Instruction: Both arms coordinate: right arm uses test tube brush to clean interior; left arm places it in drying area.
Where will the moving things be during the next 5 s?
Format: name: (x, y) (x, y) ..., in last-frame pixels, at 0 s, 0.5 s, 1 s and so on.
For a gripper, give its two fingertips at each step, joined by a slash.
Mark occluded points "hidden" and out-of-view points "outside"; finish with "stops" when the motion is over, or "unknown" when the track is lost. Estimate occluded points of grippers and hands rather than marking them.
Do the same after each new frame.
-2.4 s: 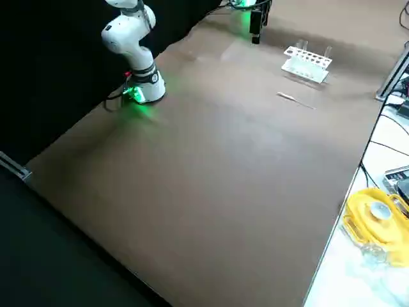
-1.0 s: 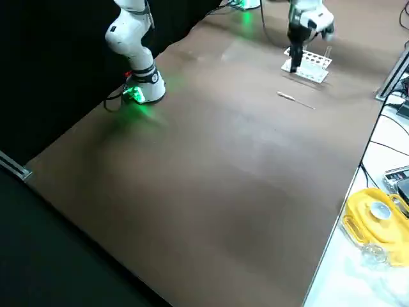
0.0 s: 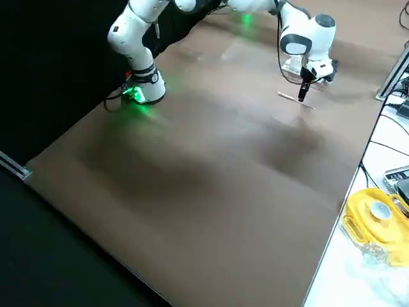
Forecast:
test tube brush: (294, 100) (294, 100) (294, 100) (294, 100) (294, 96) (296, 87) (299, 77) (303, 67) (310, 57) (313, 52) hidden
robot's right gripper: (302, 100)/(307, 88) (300, 103)/(305, 95) (299, 104)/(303, 98) (301, 103)/(302, 103) (301, 101)/(302, 101) (300, 83)/(300, 83) (303, 79)/(303, 79) (309, 63)/(308, 63) (319, 43)/(318, 43) (330, 25)/(330, 25) (341, 9)/(341, 9)

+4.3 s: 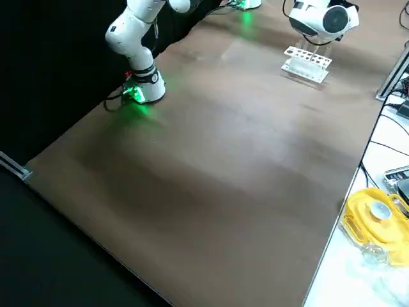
robot's right gripper: (325, 34)/(324, 34) (337, 14)/(337, 14) (341, 6)/(340, 6) (336, 11)/(335, 11) (333, 13)/(332, 13) (333, 14)/(333, 14) (334, 15)/(333, 15) (334, 16)/(334, 16) (334, 17)/(334, 17) (334, 18)/(333, 18) (334, 21)/(334, 21)

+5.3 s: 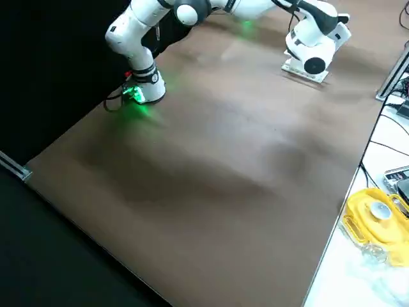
robot's left gripper: outside outside outside outside outside outside outside outside/(347, 3) (333, 15)/(351, 21) (330, 34)/(349, 39) (325, 45)/(343, 50)
robot's right gripper: (335, 23)/(335, 23) (332, 29)/(332, 29) (331, 33)/(330, 32) (328, 37)/(328, 37) (327, 39)/(327, 38) (330, 35)/(329, 35) (329, 29)/(329, 29) (329, 24)/(329, 23) (331, 19)/(331, 19) (337, 12)/(336, 12) (338, 27)/(338, 27)

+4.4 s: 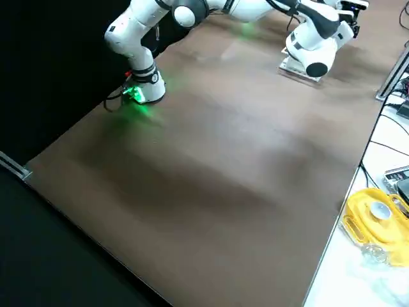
test tube brush: hidden hidden hidden (305, 77) (293, 85) (293, 79) (292, 77) (290, 80) (287, 87) (285, 94) (283, 98)
robot's left gripper: (330, 31)/(348, 36) (327, 42)/(346, 47) (320, 49)/(338, 54) (317, 50)/(335, 54) (315, 53)/(328, 57) (316, 54)/(324, 56) (318, 55)/(323, 56) (318, 55)/(323, 56) (322, 49)/(327, 50) (329, 33)/(334, 35) (335, 16)/(339, 19)
robot's right gripper: (336, 14)/(335, 13) (340, 15)/(340, 15) (328, 50)/(327, 50) (313, 72)/(313, 72) (302, 81)/(302, 81) (301, 78)/(301, 78) (303, 78)/(303, 78) (295, 88)/(295, 88) (292, 93)/(292, 92) (291, 93)/(292, 92) (289, 97)/(294, 91)

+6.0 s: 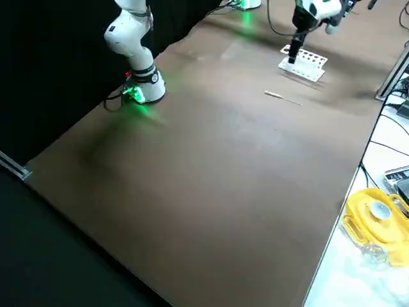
clear glass test tube: (344, 8) (341, 9) (338, 10) (336, 13) (335, 19) (334, 26) (332, 30) (331, 34) (330, 36) (329, 38) (328, 40)
robot's left gripper: (347, 9)/(344, 13) (342, 14)/(338, 16) (337, 15)/(332, 16) (339, 18)/(334, 18) (340, 25)/(335, 24) (334, 33)/(329, 31) (333, 36)/(328, 35) (331, 40)/(327, 39) (329, 43)/(325, 42) stops
robot's right gripper: (291, 62)/(299, 46) (274, 46)/(284, 30) (262, 36)/(274, 20) (259, 38)/(271, 22) (251, 39)/(264, 23) (252, 38)/(265, 22) (249, 39)/(261, 24) (250, 39)/(262, 24) (252, 38)/(262, 23) stops

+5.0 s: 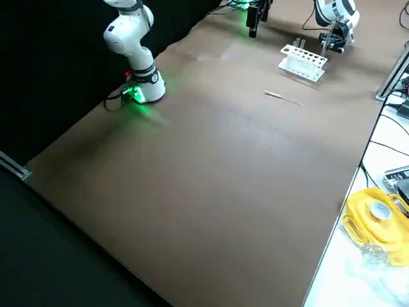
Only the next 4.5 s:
clear glass test tube: (328, 40) (328, 41) (328, 43) (328, 44) (327, 45) (326, 47) (325, 50) (323, 53) stops
robot's left gripper: (328, 46)/(324, 44) (329, 46)/(325, 45) (330, 48)/(325, 47) (329, 49)/(325, 48) (329, 50)/(324, 49) (328, 51)/(324, 50) (332, 52)/(320, 49) (344, 45)/(326, 43) (360, 12)/(342, 11) outside

